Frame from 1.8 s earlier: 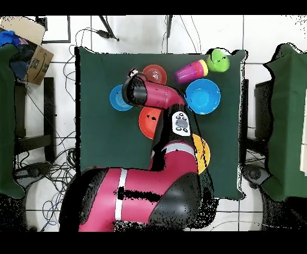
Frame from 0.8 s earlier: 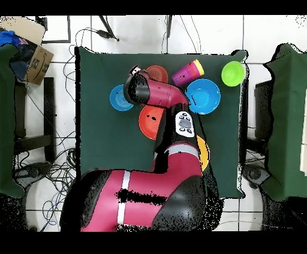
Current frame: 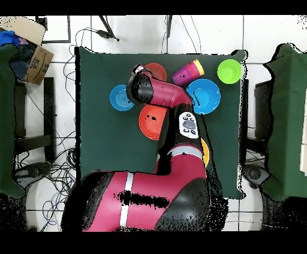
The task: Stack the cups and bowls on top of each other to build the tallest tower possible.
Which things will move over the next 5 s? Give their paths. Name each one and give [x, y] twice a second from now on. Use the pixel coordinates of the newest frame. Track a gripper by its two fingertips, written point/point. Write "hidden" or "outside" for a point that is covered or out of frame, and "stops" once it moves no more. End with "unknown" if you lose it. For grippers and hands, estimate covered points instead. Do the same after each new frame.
gripper: [144, 66]/[151, 73] [147, 67]/[153, 73] [163, 61]/[169, 68] [195, 55]/[200, 64] [224, 50]/[227, 60] [222, 44]/[224, 55] [198, 37]/[201, 47] [184, 39]/[188, 48] [181, 45]/[184, 54] [180, 49]/[183, 57] [178, 53]/[181, 61]

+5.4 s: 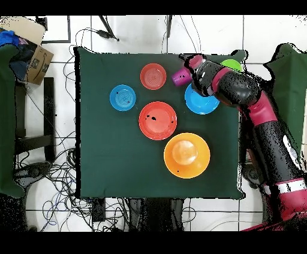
gripper: [181, 55]/[185, 61] [190, 55]/[196, 61] [200, 56]/[205, 62] [202, 55]/[206, 60] [195, 54]/[200, 58] [197, 52]/[202, 56] [207, 52]/[211, 56] [204, 53]/[209, 56] [201, 54]/[205, 57] [199, 56]/[203, 59] [196, 58]/[200, 61]

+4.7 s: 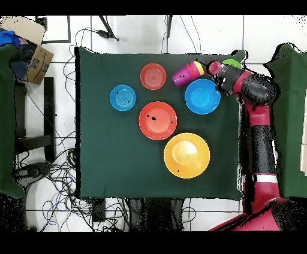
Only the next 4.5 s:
gripper: [198, 57]/[202, 60] [196, 58]/[200, 61] [194, 61]/[198, 63] [196, 64]/[200, 66] [206, 62]/[211, 64] [216, 58]/[222, 60] [215, 59]/[221, 60] [209, 63]/[215, 64] [205, 70]/[211, 70] [201, 71]/[207, 71]

